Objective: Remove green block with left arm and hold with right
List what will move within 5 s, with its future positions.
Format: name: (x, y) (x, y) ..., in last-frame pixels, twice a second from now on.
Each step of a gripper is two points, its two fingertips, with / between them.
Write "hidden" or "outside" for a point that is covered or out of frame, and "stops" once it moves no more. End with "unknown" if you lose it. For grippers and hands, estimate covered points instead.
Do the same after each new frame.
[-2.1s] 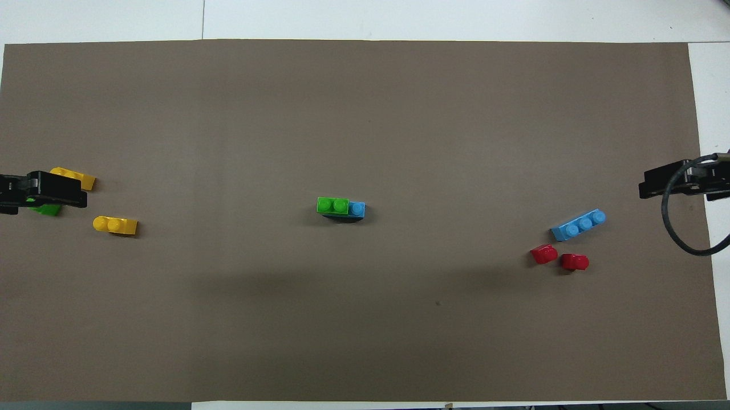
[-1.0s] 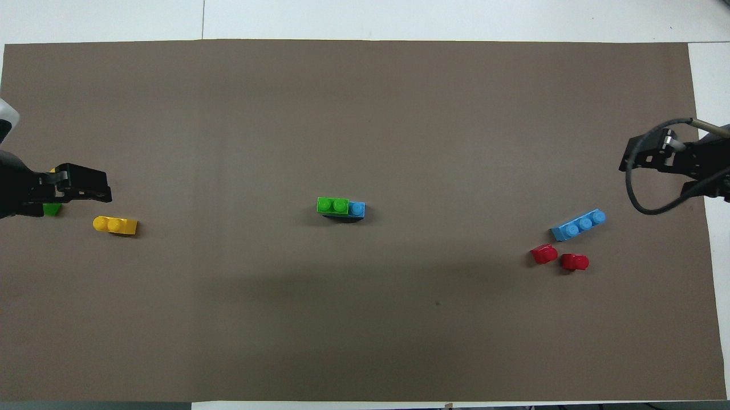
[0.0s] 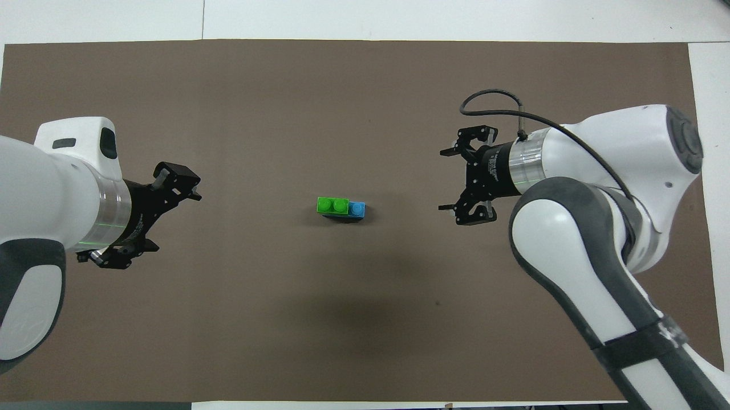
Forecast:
green block: (333, 206) (333, 206) (333, 206) (333, 206) (333, 206) (333, 206) (333, 206) hidden hidden hidden (243, 190)
long blue block: (342, 210) (342, 210) (342, 210) (342, 210) (342, 210) (342, 210) (342, 210) (342, 210) (341, 210) (342, 205) (363, 183)
robot's left gripper: (187, 194)/(146, 240) (218, 179)/(204, 235) (279, 180)/(276, 229) (303, 180)/(305, 225) (314, 186)/(319, 229) (322, 191)/(328, 232) (324, 190)/(330, 231) (328, 194)/(331, 225) (333, 197)/(334, 213) (321, 196)/(322, 213) (237, 178)/(236, 197)
robot's right gripper: (448, 205)/(447, 155) (403, 218)/(405, 173) (378, 239)/(379, 197) (370, 233)/(374, 192) (363, 232)/(367, 192) (360, 224)/(363, 194) (358, 216)/(360, 202) (358, 217)/(360, 202) (358, 217)/(360, 203) (357, 217)/(359, 202) (376, 191)/(378, 175)

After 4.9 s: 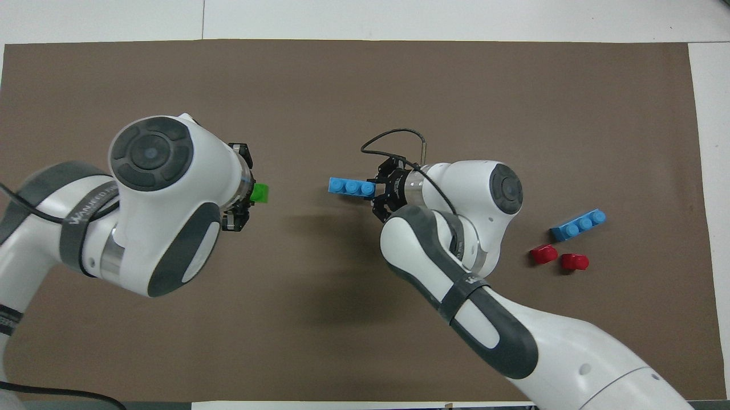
green block: (251, 191) (185, 178) (135, 170) (137, 165) (134, 161) stops
long blue block: (351, 187) (441, 159) (522, 177) (535, 191) (537, 199) stops
robot's left gripper: (248, 181)/(247, 199) (166, 167)/(160, 184) (135, 156)/(128, 172) (140, 154)/(133, 167) (136, 150)/(129, 164) (140, 140)/(122, 169) (151, 132)/(122, 162) (113, 130)/(67, 150) (76, 151)/(17, 160) (51, 174)/outside (60, 179)/outside
robot's right gripper: (369, 197)/(371, 182) (487, 167)/(485, 151) (543, 187)/(541, 171) (550, 196)/(548, 182) (549, 201)/(547, 183) (556, 208)/(551, 169) (592, 201)/(577, 157) (633, 207)/(596, 166) (698, 197)/(636, 179) (722, 188)/(656, 181) (723, 193)/(658, 187)

